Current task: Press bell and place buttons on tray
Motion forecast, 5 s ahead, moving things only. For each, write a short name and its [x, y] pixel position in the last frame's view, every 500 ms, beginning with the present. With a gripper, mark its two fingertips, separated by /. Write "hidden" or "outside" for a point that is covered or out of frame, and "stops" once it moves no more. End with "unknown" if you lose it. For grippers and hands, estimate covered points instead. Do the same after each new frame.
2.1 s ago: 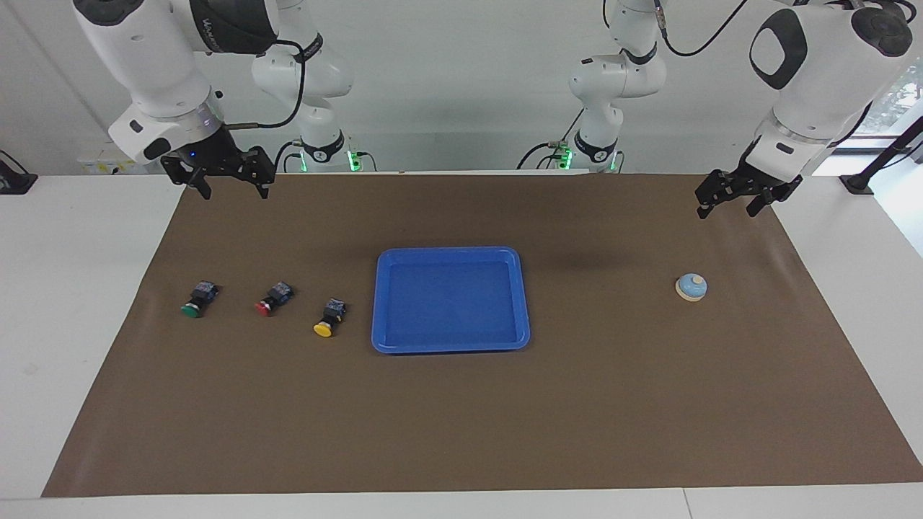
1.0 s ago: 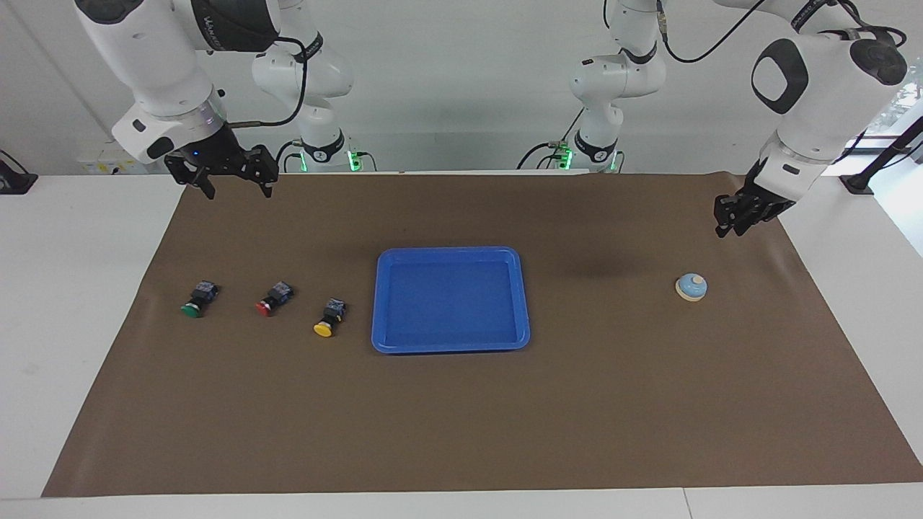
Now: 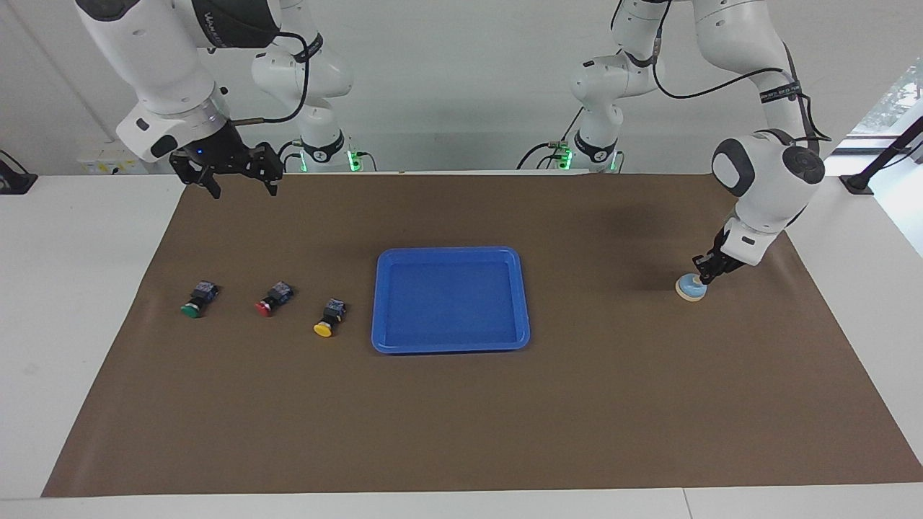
left gripper: [218, 199]/[274, 196] [218, 199]/[274, 196] [218, 199]/[274, 196] [218, 199]/[274, 196] [218, 199]/[274, 196] [218, 199]/[274, 196] [222, 201]/[278, 198] [245, 224]/[298, 221] [280, 267]/[329, 266] [305, 300]/[349, 302] [318, 313]/[352, 319]
right gripper: [701, 281]/[705, 283] [697, 279]/[712, 278] [701, 259]/[740, 254] [705, 221]/[749, 215] [701, 204]/[746, 200] stops

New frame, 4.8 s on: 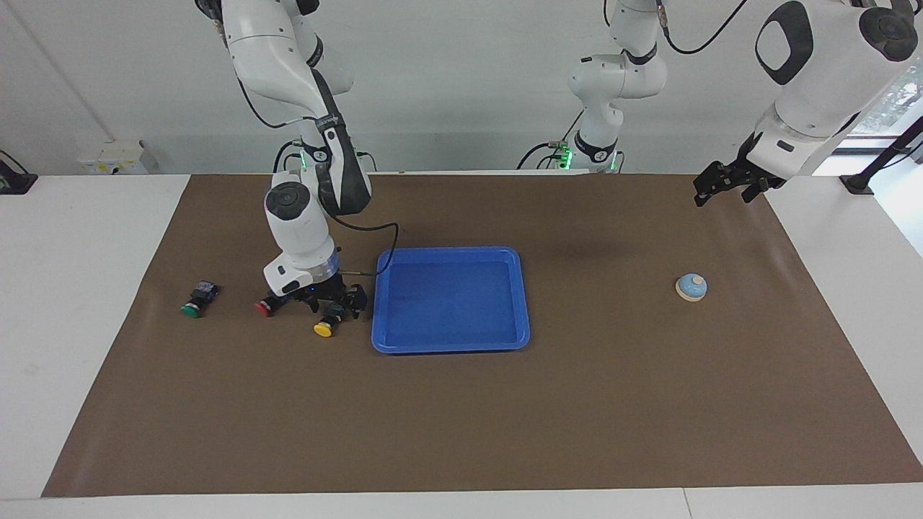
yellow push button: [329, 319] [330, 320] [330, 314] [378, 298] [402, 297] stops
left gripper: [314, 311]/[356, 317] [324, 315]/[345, 321] [325, 310]/[343, 316] [371, 294]/[391, 297] [395, 294]/[414, 297] [397, 294]/[418, 298] [374, 285]/[418, 290] [298, 290]/[341, 297] [274, 289]/[307, 299] [270, 288]/[295, 299] [267, 291]/[288, 303]

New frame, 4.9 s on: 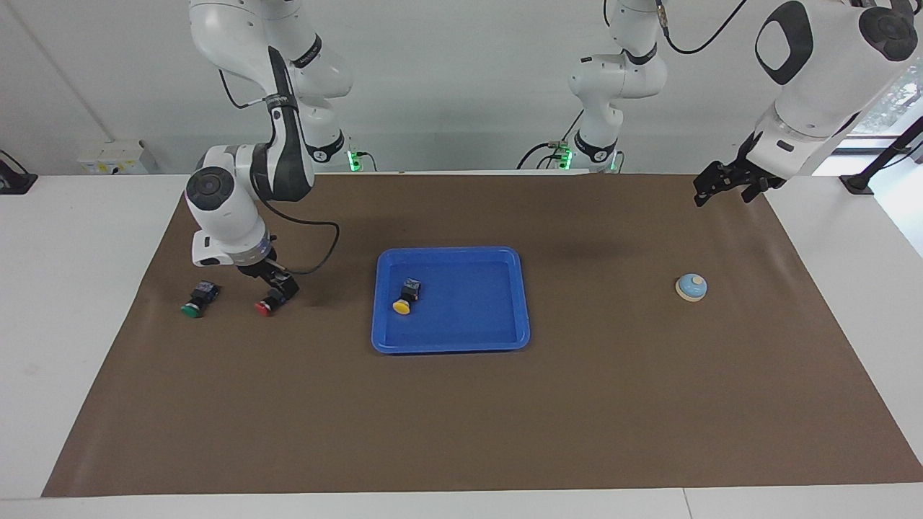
red push button: [274, 298] [273, 300] [273, 298] [307, 290] [389, 282] [452, 291] [457, 302] stops
left gripper: [267, 290]/[288, 301] [267, 294]/[286, 308] [267, 293]/[284, 306] [300, 285]/[317, 296] [382, 278]/[400, 283] [444, 288]/[462, 289] [447, 299]/[469, 300] [422, 301]/[457, 301] [336, 301]/[385, 303] [210, 298]/[259, 302] [189, 296]/[233, 302]

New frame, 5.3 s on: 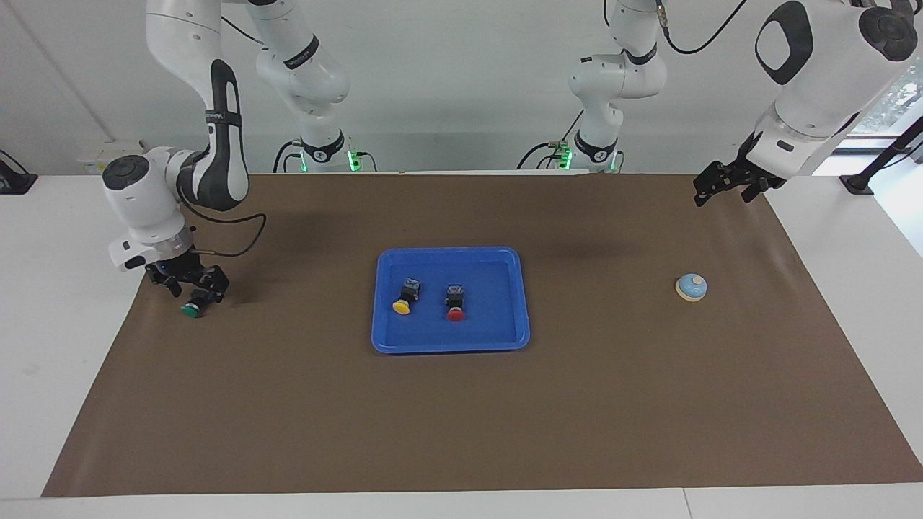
green push button: [199, 300] [199, 300] [215, 300] [279, 298] [449, 281] [497, 305] stops
left gripper: [177, 296]/[218, 301] [181, 294]/[213, 300] [208, 296]/[225, 301] [270, 293]/[289, 298] [440, 277]/[459, 280] [489, 301]/[507, 302] [486, 298]/[505, 299] [476, 296]/[509, 298] [435, 289]/[481, 292] [352, 267]/[402, 271] [266, 235]/[321, 238]

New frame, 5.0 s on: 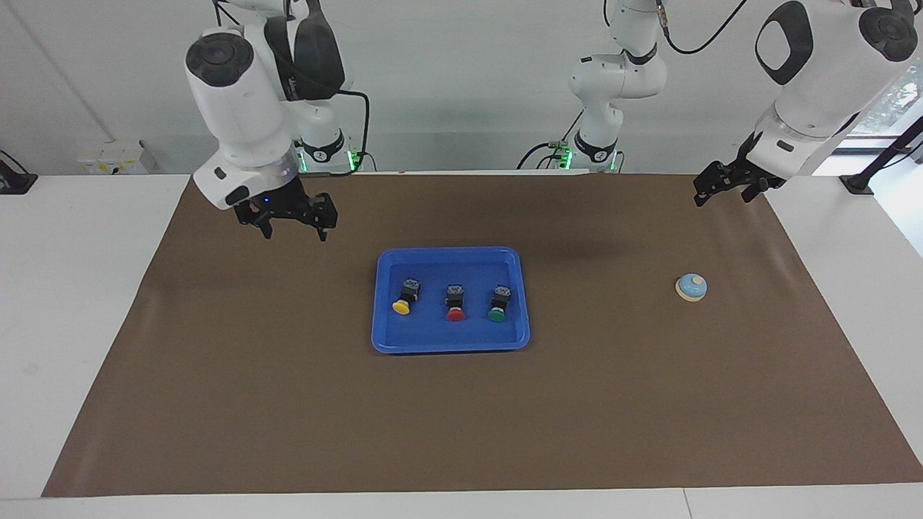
left gripper: [268, 238]/[323, 241] [234, 185]/[289, 188] [216, 191]/[271, 193] stops
right gripper: [699, 205]/[747, 202] [707, 209]/[732, 207] [719, 230]/[724, 232] [702, 267]/[707, 268] [695, 276]/[699, 277] [697, 275]/[703, 276] [714, 240]/[738, 238] [714, 199]/[761, 196] stops

